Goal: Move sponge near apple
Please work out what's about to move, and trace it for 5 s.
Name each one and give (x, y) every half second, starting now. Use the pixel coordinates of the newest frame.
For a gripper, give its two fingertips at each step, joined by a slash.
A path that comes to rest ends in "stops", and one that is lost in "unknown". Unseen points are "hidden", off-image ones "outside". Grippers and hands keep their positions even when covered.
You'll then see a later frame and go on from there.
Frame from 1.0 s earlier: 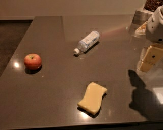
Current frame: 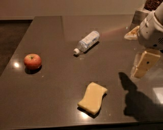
yellow sponge: (93, 98) (93, 98) (93, 98) (93, 98) (91, 97) (86, 92) (75, 84) (63, 80) (56, 76) (54, 71) (53, 68)
robot gripper: (125, 37)/(134, 79) (111, 50)/(125, 95) (94, 67)/(113, 112) (86, 75)/(106, 119) (83, 80)/(97, 116) (79, 82)/(87, 107) (69, 77)/(74, 99) (58, 72)/(63, 93) (52, 68)/(54, 87) (50, 64)/(52, 81) (49, 62)/(50, 78)

